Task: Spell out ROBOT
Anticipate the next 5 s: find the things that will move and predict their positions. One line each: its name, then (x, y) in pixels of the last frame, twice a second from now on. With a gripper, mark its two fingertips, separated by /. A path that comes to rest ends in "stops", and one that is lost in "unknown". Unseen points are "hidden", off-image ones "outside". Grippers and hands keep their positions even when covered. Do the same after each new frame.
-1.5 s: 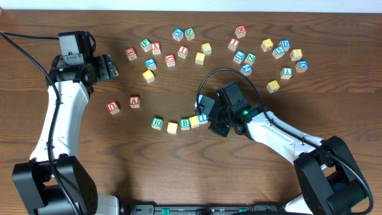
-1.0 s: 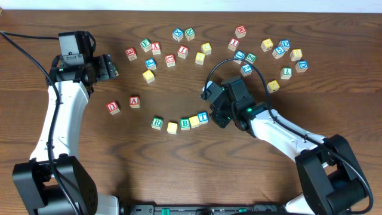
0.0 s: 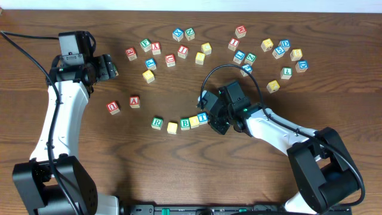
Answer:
robot's left gripper: (78, 70)/(106, 65) (78, 70)/(106, 65) (78, 70)/(106, 65) (78, 70)/(106, 65) (76, 69)/(105, 64) (61, 38)/(87, 34) (59, 55)/(86, 50) (79, 88)/(104, 81) (110, 119)/(133, 116) (113, 128)/(135, 126) (118, 126)/(139, 125)
robot's right gripper: (209, 118)/(209, 118) (208, 121)/(208, 121) (208, 123)/(208, 123) (228, 112)/(228, 112) (242, 116)/(242, 116) (251, 121)/(252, 120) (239, 128)/(265, 113) (238, 127)/(266, 114) (238, 130)/(266, 121) stops

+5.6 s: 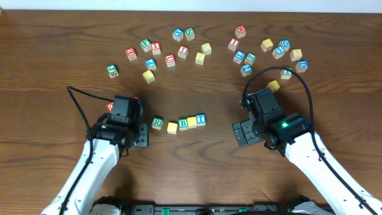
robot's left gripper: (129, 134)/(145, 135) (144, 138)/(145, 138) (150, 142)/(151, 142) (160, 139)/(161, 139) (168, 142)/(169, 142) (169, 140)/(170, 140) (170, 143)/(170, 143) (169, 138)/(170, 138) stops

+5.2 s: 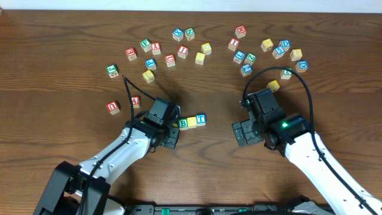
robot's left gripper: (170, 135)/(170, 136) (170, 133)/(171, 134) (171, 132)/(172, 133) (170, 131)/(171, 131) (167, 136)/(170, 137) (167, 126)/(168, 126) (144, 118)/(146, 118) (141, 123)/(142, 123) stops

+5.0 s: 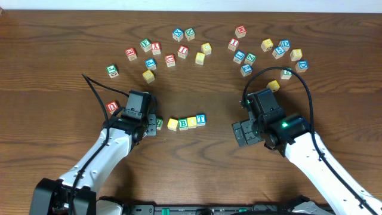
green R block: (158, 123) (158, 123) (158, 123) (159, 124) (162, 124) (163, 124) (165, 125) (167, 126) stops
robot's left gripper: (143, 122)/(144, 122) (144, 124)/(145, 124) (146, 124)/(147, 124) (151, 124)/(151, 124) (155, 125)/(156, 125) (155, 125)/(156, 125) (156, 124)/(157, 124) (161, 125)/(162, 125) (160, 125)/(162, 125) (157, 123)/(158, 123) (147, 132)/(148, 132)

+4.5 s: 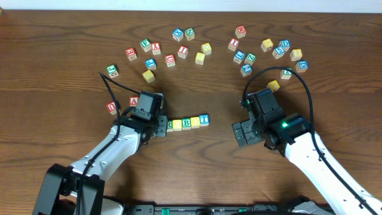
robot's left gripper: (157, 123)/(158, 123) (147, 132)/(148, 132) (146, 137)/(147, 137) (157, 137)/(158, 137) (162, 134)/(163, 134) (161, 138)/(162, 138) (163, 136)/(164, 136) (165, 136)/(166, 136) (166, 136)/(167, 136) (164, 138)/(165, 138) (157, 125)/(158, 125)

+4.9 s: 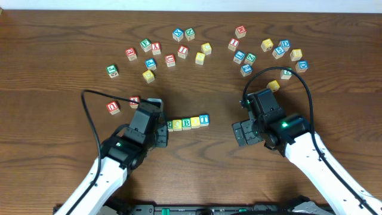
robot's left gripper: (159, 127)/(160, 127) (139, 116)/(150, 116) (122, 104)/(152, 102) (116, 108)/(145, 105) (106, 105)/(140, 100) (70, 113)/(106, 101) (56, 125)/(89, 113) (69, 120)/(99, 110) (89, 127)/(118, 118) stops
robot's right gripper: (238, 131)/(266, 122) (238, 131)/(266, 122) (238, 131)/(266, 122) (250, 128)/(282, 119) (288, 106)/(328, 102) (280, 113)/(318, 106) (276, 118)/(312, 111) (271, 119)/(304, 114) (270, 123)/(302, 120) stops

